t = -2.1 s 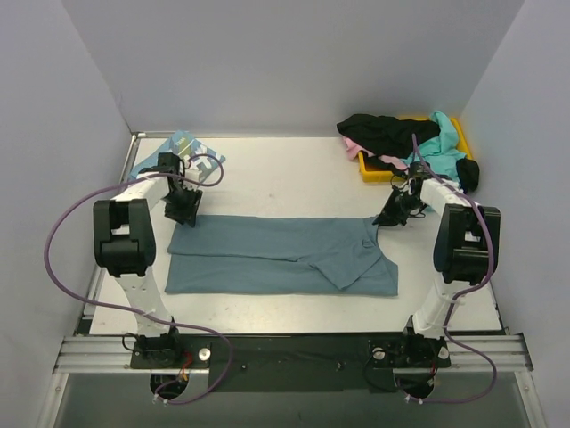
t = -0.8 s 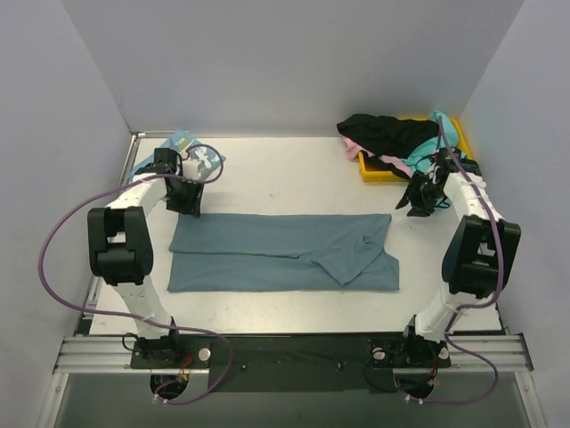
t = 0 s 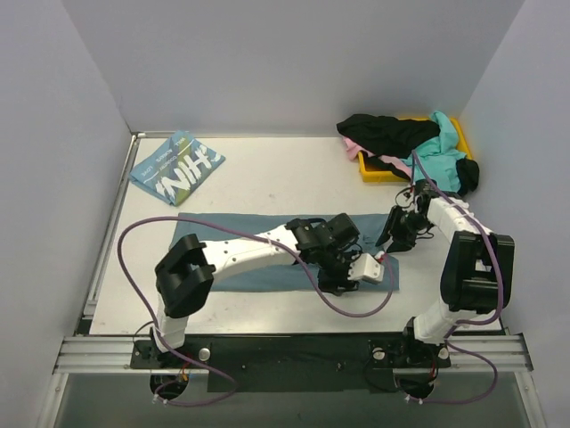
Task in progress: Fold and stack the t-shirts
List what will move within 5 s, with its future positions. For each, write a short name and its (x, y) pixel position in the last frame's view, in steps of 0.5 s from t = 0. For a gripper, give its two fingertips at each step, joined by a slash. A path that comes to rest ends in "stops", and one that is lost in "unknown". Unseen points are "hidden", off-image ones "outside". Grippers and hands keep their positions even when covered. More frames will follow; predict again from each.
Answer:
robot's left gripper: (344, 279)/(340, 294) (348, 270)/(346, 283) (342, 275)/(337, 290) (340, 280)/(340, 280) (327, 248)/(327, 248) (318, 254)/(318, 254) (314, 255)/(312, 265) (323, 257)/(323, 257) (321, 260)/(321, 265) (304, 241)/(305, 246) (206, 213)/(210, 216)
robot's right gripper: (377, 245)/(386, 251) (378, 247)/(384, 250) (379, 247)/(381, 249) (379, 247)/(381, 249) (380, 245)/(383, 247) (373, 273)/(376, 275) (379, 262)/(386, 267) (367, 252)/(369, 253) (379, 247)/(381, 248) (365, 268)/(367, 269) (377, 249)/(379, 250)

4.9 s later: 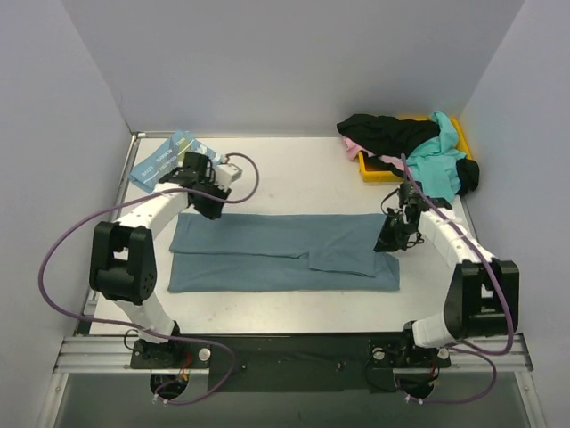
slate-blue t-shirt: (282, 252) (283, 253) (274, 251) (272, 251) (260, 249) (260, 249) (256, 247) (262, 234) (269, 220) stops
robot's left gripper: (218, 213)/(222, 216) (187, 244)/(190, 247) (191, 257)/(193, 262) (192, 247)/(194, 250) (190, 283)/(192, 286) (190, 259)/(194, 263) (193, 260)/(197, 264) (201, 261)/(206, 265) (207, 261)/(210, 268) (217, 266)/(220, 274) (222, 259)/(225, 267)
robot's right gripper: (374, 249)/(377, 251) (378, 257)/(380, 258) (365, 198)/(367, 199) (377, 236)/(380, 237) (348, 191)/(350, 192) (354, 185)/(365, 191) (339, 183)/(341, 185) (322, 143)/(323, 144) (319, 136)/(332, 151) (303, 219)/(330, 225) (282, 295)/(304, 302)

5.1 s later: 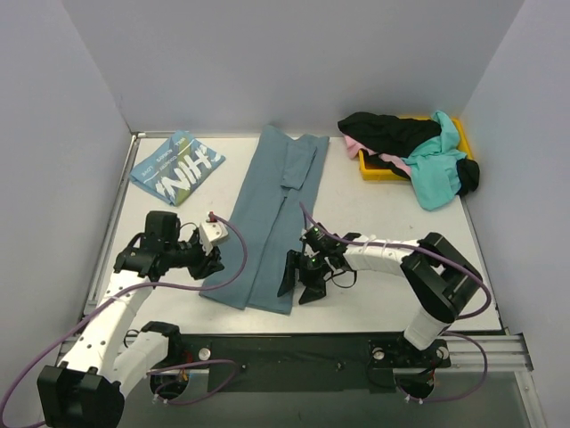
slate-blue t-shirt: (269, 220) (281, 224) (291, 232) (291, 231) (292, 219) (292, 207) (292, 197) stops
robot's left gripper: (221, 259)/(225, 266) (242, 264)/(244, 275) (253, 307)/(245, 317) (252, 312)/(249, 315) (262, 278)/(262, 278) (261, 217)/(261, 217) (258, 206)/(258, 206) (258, 203)/(258, 203) (247, 182)/(251, 187) (265, 207)/(266, 208) (259, 197)/(261, 199)
robot's right gripper: (279, 295)/(299, 302) (319, 299)/(321, 300) (335, 308)/(348, 314) (327, 318)/(332, 320) (326, 276)/(329, 277) (324, 218)/(326, 220) (322, 207)/(325, 209) (325, 206)/(328, 208) (338, 195)/(346, 199) (320, 204)/(322, 205) (328, 197)/(330, 198)

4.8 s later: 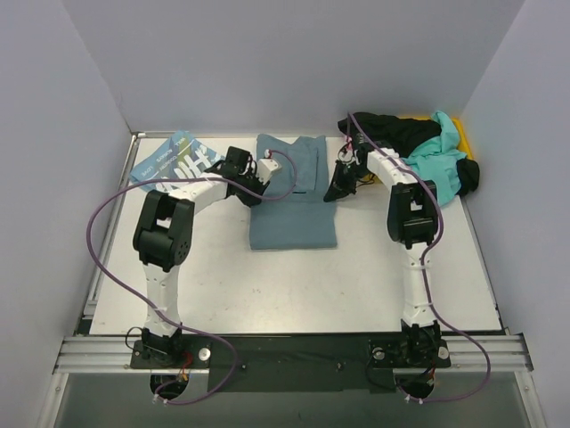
slate-blue t-shirt: (292, 193) (292, 193) (295, 196) (295, 196) (295, 197) (291, 223) (285, 262) (284, 259) (285, 243) stops
robot's left gripper: (260, 201)/(261, 202) (267, 213)/(269, 216) (257, 235)/(258, 239) (262, 238)/(261, 257) (264, 249)/(264, 249) (254, 261)/(254, 261) (242, 284)/(242, 284) (246, 231)/(246, 231) (251, 215)/(251, 215) stops
robot's right gripper: (323, 200)/(325, 201) (320, 218)/(323, 218) (333, 246)/(335, 247) (332, 244)/(345, 250) (331, 248)/(334, 249) (333, 270)/(336, 271) (329, 303)/(332, 303) (320, 241)/(323, 242) (317, 218)/(321, 221) (322, 207)/(337, 212) (316, 219)/(319, 219)

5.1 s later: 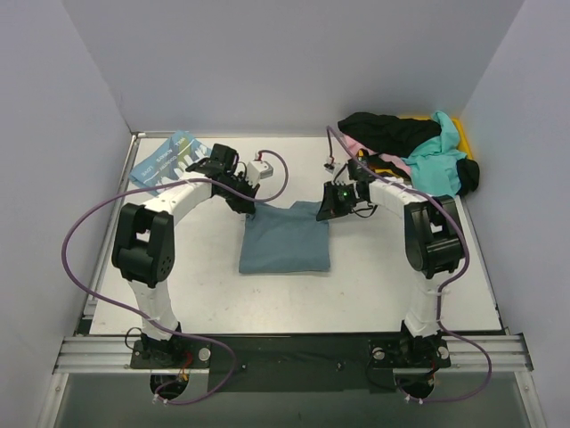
slate-blue t-shirt: (285, 239) (286, 227) (286, 221) (286, 234) (288, 268) (289, 272) (287, 269) (287, 268) (286, 267) (286, 263) (284, 240)
robot's left gripper: (254, 211)/(254, 211) (255, 193)/(255, 193) (257, 202)/(257, 202) (256, 204)/(256, 204) (251, 250)/(251, 250) (248, 253)/(248, 253) (247, 250)/(247, 250) (247, 241)/(247, 241) (248, 243)/(248, 243) (247, 241)/(247, 241) (245, 212)/(245, 212)
robot's right gripper: (318, 219)/(320, 219) (316, 194)/(320, 194) (319, 203)/(328, 206) (318, 212)/(321, 213) (320, 250)/(327, 252) (317, 240)/(326, 240) (319, 242)/(321, 242) (318, 240)/(324, 240) (314, 240)/(323, 239) (319, 235)/(321, 235) (318, 203)/(320, 203)

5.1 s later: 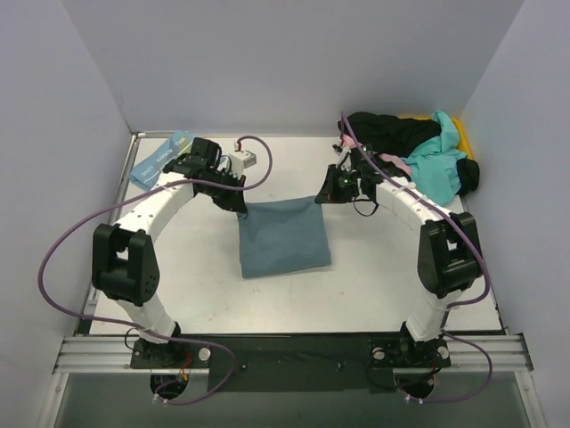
slate-blue t-shirt: (283, 237) (285, 226) (285, 226) (284, 223) (284, 222) (286, 224) (285, 223) (284, 222) (279, 218) stops
robot's left gripper: (246, 210)/(246, 210) (246, 199)/(249, 200) (238, 172)/(241, 173) (259, 203)/(259, 203) (253, 199)/(253, 199) (260, 228)/(261, 228) (248, 236)/(248, 236) (258, 197)/(259, 197) (246, 185)/(252, 185) (230, 209)/(249, 203) (243, 212)/(243, 212)
robot's right gripper: (316, 200)/(318, 201) (317, 194)/(320, 195) (323, 177)/(329, 179) (316, 233)/(318, 233) (324, 233)/(327, 233) (311, 233)/(313, 234) (319, 223)/(321, 224) (311, 196)/(313, 198) (319, 187)/(320, 189) (331, 187)/(341, 192) (310, 214)/(317, 218)

